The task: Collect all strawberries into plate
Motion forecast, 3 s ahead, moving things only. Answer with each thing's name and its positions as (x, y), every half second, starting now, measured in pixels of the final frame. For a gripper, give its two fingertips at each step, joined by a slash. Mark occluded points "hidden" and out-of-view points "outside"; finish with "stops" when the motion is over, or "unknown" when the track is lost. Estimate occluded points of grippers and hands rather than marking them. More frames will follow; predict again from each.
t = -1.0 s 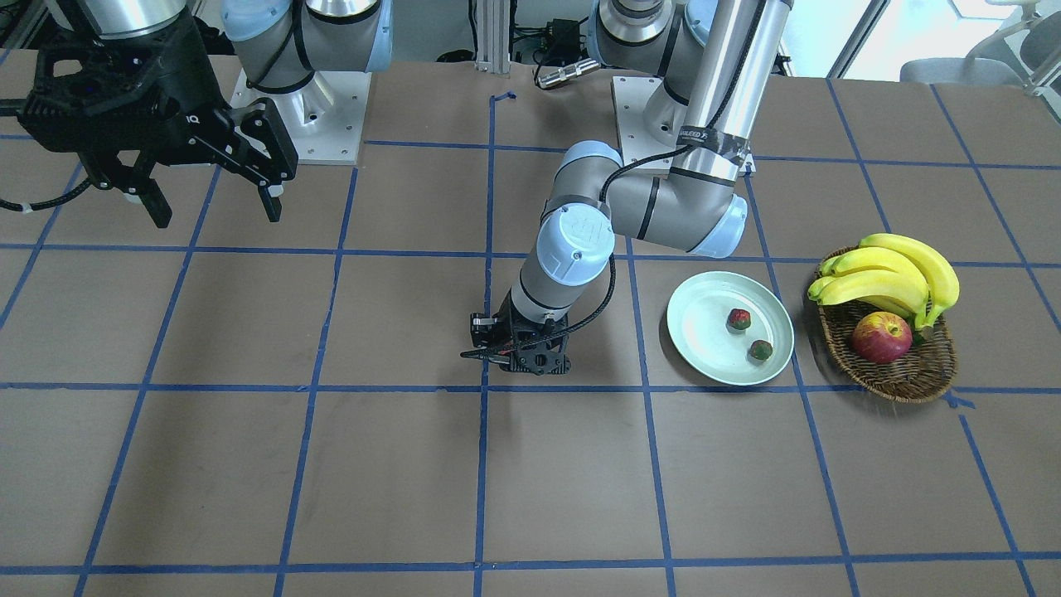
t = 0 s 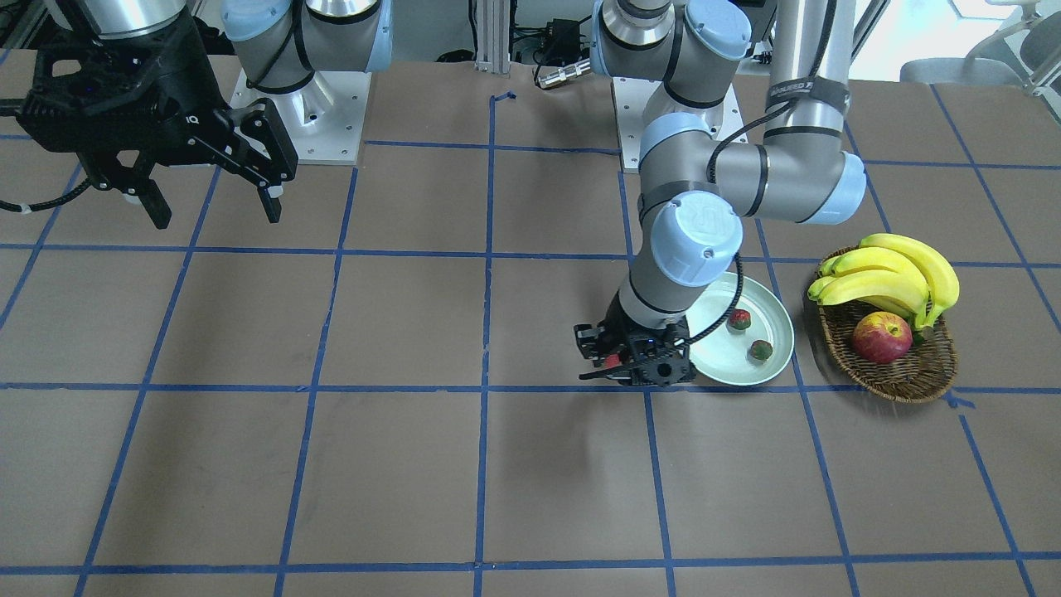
red strawberry: (612, 360) (676, 349) (736, 339) (740, 352) (743, 365) stops
robot's left gripper: (614, 361)/(591, 362) (739, 343)/(715, 345) (749, 335)/(720, 337) (786, 327)/(725, 331) (833, 257)/(759, 262) (770, 202)/(687, 199) (727, 188)/(646, 180)

